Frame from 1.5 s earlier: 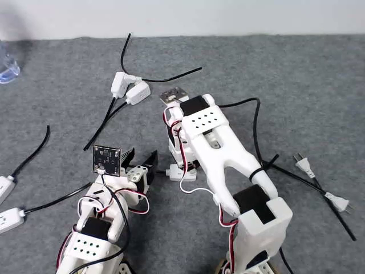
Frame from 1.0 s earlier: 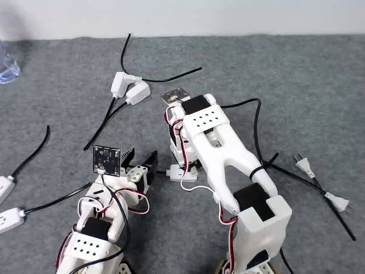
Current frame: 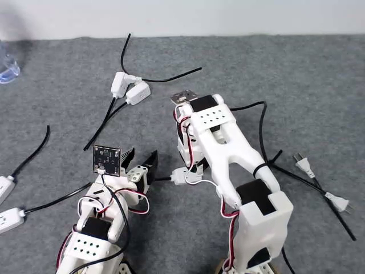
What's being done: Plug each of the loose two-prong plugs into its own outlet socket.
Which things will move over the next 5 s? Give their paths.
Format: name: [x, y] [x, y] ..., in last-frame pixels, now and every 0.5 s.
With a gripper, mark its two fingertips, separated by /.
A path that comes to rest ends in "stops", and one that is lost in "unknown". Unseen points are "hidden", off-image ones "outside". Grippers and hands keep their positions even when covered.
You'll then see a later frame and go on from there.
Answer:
white outlet socket: [185, 176] [184, 178] [182, 180] [182, 180] [182, 180] [182, 180] [182, 180] [182, 179] [163, 170] [94, 132] [95, 113]
white two-prong plug: hidden hidden [189, 167] [189, 167] [189, 167] [189, 167] hidden [192, 163] hidden [108, 119] [106, 102]
left gripper: [134, 148]/[157, 151] [134, 148]/[157, 151] [134, 148]/[157, 151] [134, 148]/[157, 151] [129, 151]/[152, 153] [130, 169]/[151, 175] [164, 174]/[179, 192] [175, 173]/[185, 187] [158, 165]/[168, 176] [88, 127]/[100, 136] [89, 108]/[101, 117]
right gripper: [191, 171]/[200, 168] [188, 171]/[198, 168] [185, 171]/[195, 168] [179, 144]/[192, 138] [208, 124]/[225, 116] [266, 152]/[284, 145] [271, 168]/[291, 167] [274, 172]/[293, 171] [272, 173]/[292, 172] [272, 173]/[292, 172] [264, 172]/[286, 166]

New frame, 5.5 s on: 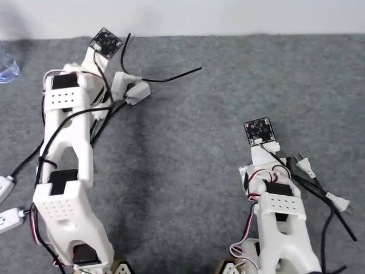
white outlet socket: [10, 220] [10, 220] [10, 220] [10, 217] [12, 201] [63, 182] [119, 182] [174, 183] [174, 196] [176, 190] [175, 188]
left gripper: [87, 95]/[106, 106] [43, 122]/[60, 136] [9, 195]/[21, 215] [5, 209]/[13, 225] [9, 194]/[15, 208] [61, 174]/[66, 189] [115, 175]/[122, 190] [169, 176]/[178, 190] [169, 188]/[180, 214] [164, 172]/[181, 190] [168, 181]/[173, 205]
right gripper: [263, 172]/[287, 164] [262, 171]/[287, 163] [262, 172]/[287, 163] [262, 172]/[287, 163] [262, 172]/[287, 163] [265, 170]/[290, 161] [269, 169]/[295, 160] [274, 168]/[300, 160] stops

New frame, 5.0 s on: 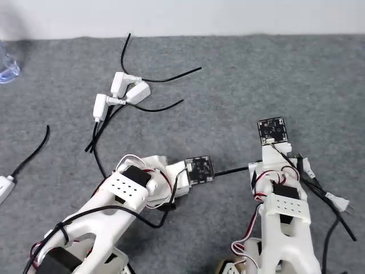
white outlet socket: [175, 188] [176, 186] [175, 175] [171, 159] [172, 160] stops
white two-prong plug: [305, 167] [305, 167] [305, 167] [305, 167] [305, 167] [305, 167] [305, 167] [305, 167] [305, 167] [309, 166] [315, 165]
left gripper: [168, 181]/[173, 205] [171, 177]/[176, 198] [172, 168]/[181, 179] [165, 154]/[183, 160] [162, 154]/[186, 160] [149, 153]/[172, 158] [110, 159]/[132, 161] [94, 162]/[116, 161] stops
right gripper: [272, 167]/[299, 158] [272, 167]/[299, 158] [271, 167]/[299, 158] [271, 167]/[299, 158] [271, 167]/[299, 158] [278, 170]/[305, 160] [313, 181]/[338, 171] [334, 193]/[355, 180] [330, 204]/[347, 188] [329, 206]/[343, 191] [332, 202]/[340, 192]

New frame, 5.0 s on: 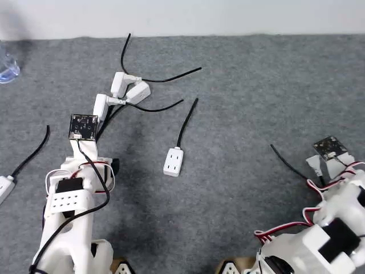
white two-prong plug: [335, 197] [344, 194] [343, 198] [343, 199] [343, 199] [340, 197] [306, 186] [251, 161] [213, 162] [202, 164] [198, 161]
left gripper: [95, 161]/[117, 160] [95, 161]/[117, 160] [95, 161]/[117, 160] [95, 161]/[117, 160] [95, 161]/[117, 160] [98, 160]/[121, 160] [110, 158]/[132, 159] [129, 153]/[152, 158] [140, 136]/[163, 142] [145, 134]/[169, 140] [140, 123]/[165, 135]
right gripper: [332, 202]/[340, 192] [341, 199]/[348, 190] [340, 202]/[347, 193] [337, 204]/[349, 190] [339, 204]/[347, 194] [336, 202]/[343, 193] [302, 191]/[309, 182] [248, 166]/[254, 156] [210, 167]/[216, 158] [200, 168]/[206, 159] [196, 166]/[202, 156]

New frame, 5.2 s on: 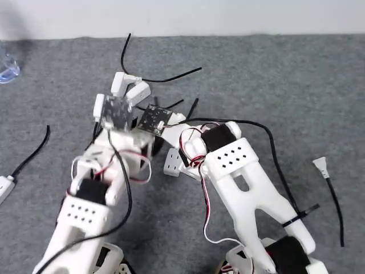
white two-prong plug: [197, 160] [202, 169] [207, 179] [209, 181] [211, 183] [212, 184] [213, 187] [213, 187] [211, 187] [209, 188] [207, 183]
left gripper: [137, 118]/[164, 134] [134, 131]/[162, 144] [131, 144]/[160, 155] stops
right gripper: [194, 164]/[200, 155] [199, 173]/[205, 164] [204, 182]/[210, 173] [207, 184]/[212, 175] [208, 185]/[214, 175] [210, 186]/[216, 175] [210, 189]/[216, 173] [211, 192]/[216, 176] [210, 196]/[214, 180] [207, 199]/[212, 183] [204, 188]/[208, 177]

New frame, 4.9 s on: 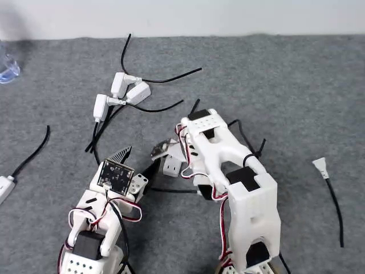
white two-prong plug: [209, 192] [196, 144] [180, 152] [172, 163] [168, 166] [173, 152] [170, 134] [162, 142] [161, 144] [166, 144] [171, 142]
left gripper: [132, 147]/[160, 158] [132, 146]/[160, 157] [124, 140]/[155, 150] [118, 138]/[148, 148] [109, 138]/[140, 146] [128, 143]/[156, 152] [130, 142]/[156, 149] [128, 139]/[153, 148] [128, 139]/[154, 148] [110, 144]/[135, 150] [88, 151]/[111, 153]
right gripper: [207, 198]/[210, 187] [193, 148]/[198, 139] [177, 157]/[183, 148] [169, 167]/[175, 158] [166, 170]/[171, 161] [171, 157]/[176, 148] [167, 139]/[173, 130] [159, 147]/[165, 138] [158, 149]/[164, 140] [163, 148]/[168, 139] [168, 147]/[174, 138]

